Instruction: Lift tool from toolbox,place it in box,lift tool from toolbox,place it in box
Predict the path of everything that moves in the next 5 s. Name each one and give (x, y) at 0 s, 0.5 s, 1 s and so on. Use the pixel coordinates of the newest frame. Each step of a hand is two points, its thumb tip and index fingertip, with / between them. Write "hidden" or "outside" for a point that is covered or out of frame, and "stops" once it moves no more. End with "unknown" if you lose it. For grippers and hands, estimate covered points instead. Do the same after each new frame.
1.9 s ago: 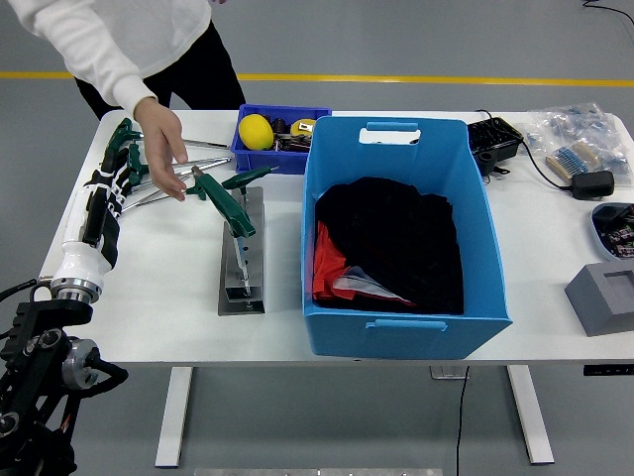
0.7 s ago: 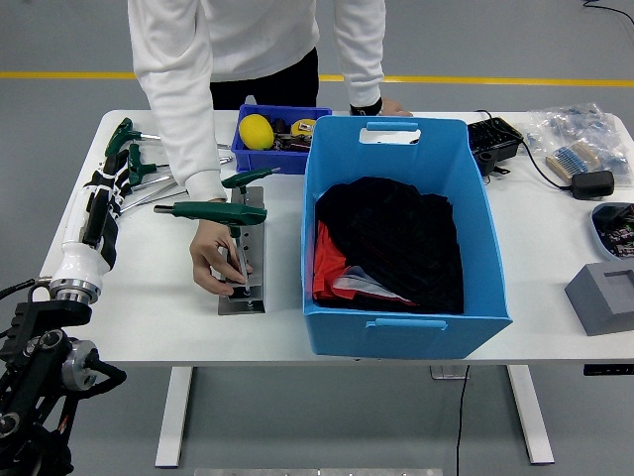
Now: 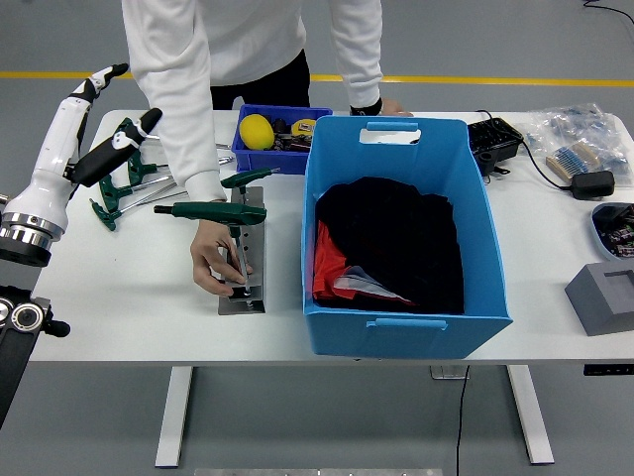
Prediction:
white and black robot hand: (158, 111)/(128, 66) (244, 241)/(223, 165) (260, 248)/(238, 175) (273, 246)/(254, 192) (269, 246)/(240, 202) (266, 240)/(228, 204) (272, 233)/(228, 202) (273, 235)/(228, 202) (266, 240)/(225, 204) (265, 241)/(225, 204) (273, 232)/(229, 199)

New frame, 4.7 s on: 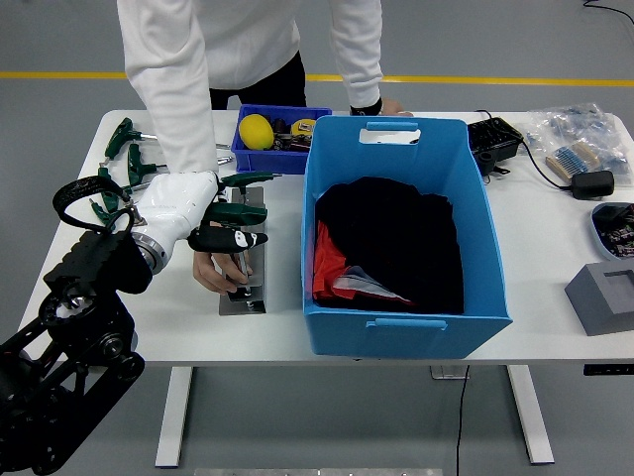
large green T-handle hex key: (228, 235) (235, 230) (228, 218) (232, 193) (237, 145) (281, 96) (370, 151) (406, 223) (419, 258) (425, 262) (408, 238)
white and black robot hand: (267, 238)/(226, 202) (276, 227)/(230, 195) (270, 211)/(223, 179) (265, 182)/(225, 149) (262, 141)/(230, 97) (304, 95)/(272, 43) (396, 149)/(370, 98) (432, 226)/(419, 177) (443, 268)/(436, 220) (449, 272)/(446, 223) (446, 254)/(450, 202)
human hand on the left: (251, 272)/(247, 282) (254, 271)/(247, 283) (254, 270)/(241, 288) (257, 268)/(240, 288) (249, 238)/(229, 264) (235, 179)/(222, 190) (282, 183)/(257, 195) (289, 188)/(267, 205) (293, 186)/(266, 202) (288, 175)/(265, 202) (263, 187)/(250, 205)

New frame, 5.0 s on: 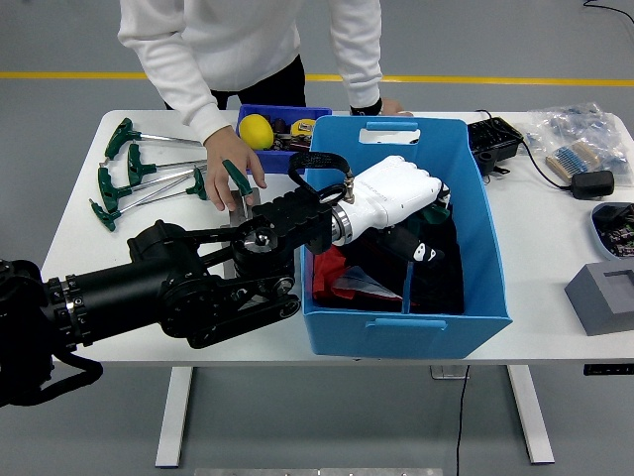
white and black robot hand: (444, 257)/(448, 206) (476, 216)/(482, 146) (448, 167)/(445, 99) (331, 128)/(311, 94) (232, 140)/(221, 145) (222, 175)/(226, 199) (221, 188)/(234, 209) (226, 185)/(239, 203) (234, 178)/(244, 197) (240, 167)/(250, 192) (240, 156)/(249, 186)
human hand on the left: (263, 186)/(251, 204) (252, 198)/(241, 218) (252, 209)/(244, 221) (259, 214)/(253, 222) (262, 215)/(257, 223) (262, 215)/(257, 223) (169, 135)/(165, 145) (170, 112)/(127, 112) (176, 112)/(122, 109) stops
human hand on the right: (378, 115)/(408, 115) (378, 115)/(408, 115) (378, 115)/(408, 115) (373, 111)/(400, 112) (278, 116)/(276, 129) (273, 210)/(276, 230) (272, 229)/(274, 251) stops

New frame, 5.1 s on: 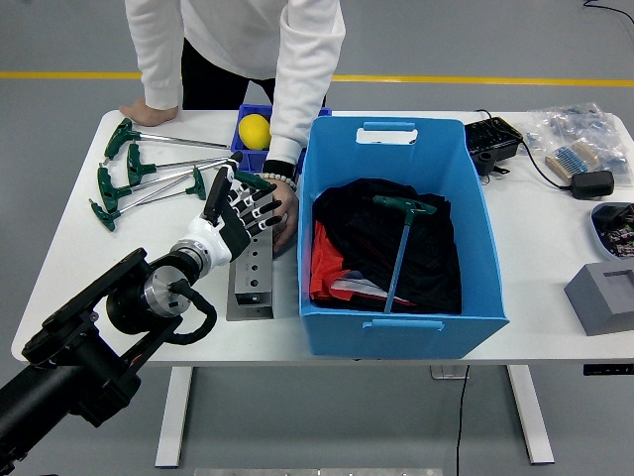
small green T-handle hex key: (252, 188) (259, 176) (283, 155) (325, 138) (371, 145) (396, 215) (396, 207) (406, 260) (410, 302) stops
white and black robot hand: (240, 154)/(249, 184) (239, 135)/(251, 171) (263, 113)/(287, 149) (303, 90)/(343, 120) (357, 99)/(391, 132) (417, 198)/(411, 226) (423, 222)/(398, 205) (421, 248)/(399, 199) (427, 244)/(421, 172) (386, 210)/(371, 151) (266, 199)/(246, 169)
human hand on the left: (176, 113)/(121, 109) (176, 113)/(121, 109) (176, 113)/(121, 109) (176, 113)/(121, 109) (147, 65)/(140, 75) outside outside outside outside outside outside
human hand on the right: (273, 228)/(274, 250) (275, 226)/(279, 250) (275, 192)/(285, 211) (276, 103)/(289, 116) (323, 67)/(330, 75) (217, 28)/(227, 36) (95, 59)/(90, 72) outside outside outside outside

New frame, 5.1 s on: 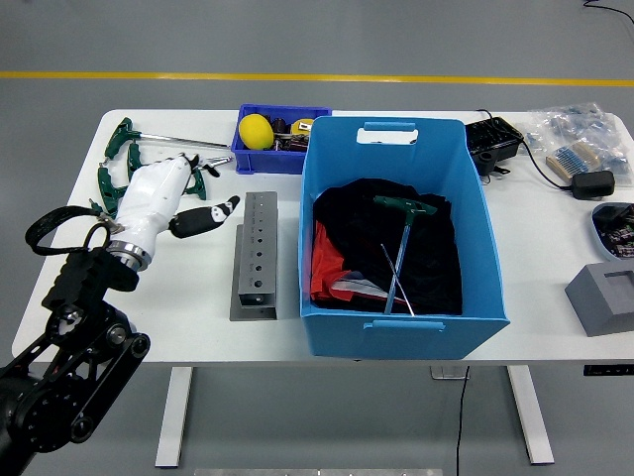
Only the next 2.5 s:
white and black robot hand: (239, 198)/(218, 175) (133, 244)/(114, 241) (64, 253)/(53, 262) (26, 237)/(16, 249) (69, 188)/(57, 217) (140, 157)/(122, 187)

